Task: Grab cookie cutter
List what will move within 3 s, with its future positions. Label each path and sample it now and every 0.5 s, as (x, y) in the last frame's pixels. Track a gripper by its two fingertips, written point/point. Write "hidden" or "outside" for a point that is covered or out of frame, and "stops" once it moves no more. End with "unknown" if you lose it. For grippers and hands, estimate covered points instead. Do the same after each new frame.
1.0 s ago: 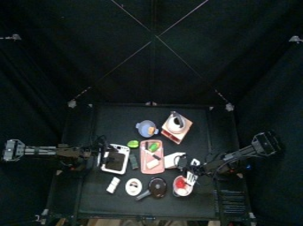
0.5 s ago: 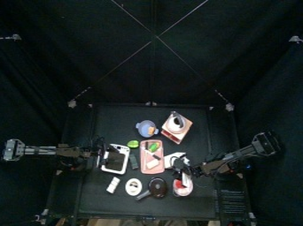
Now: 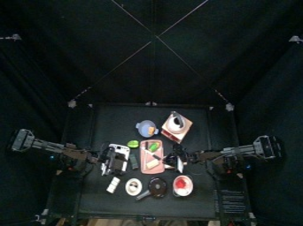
robot's left gripper: (127, 162)/(123, 173) (131, 169)/(129, 181) (133, 179)/(132, 191) (135, 180)/(133, 192) (135, 181)/(134, 192) (135, 182)/(135, 189) (136, 181)/(135, 189)
robot's right gripper: (164, 164)/(164, 159) (165, 169)/(165, 164) stops

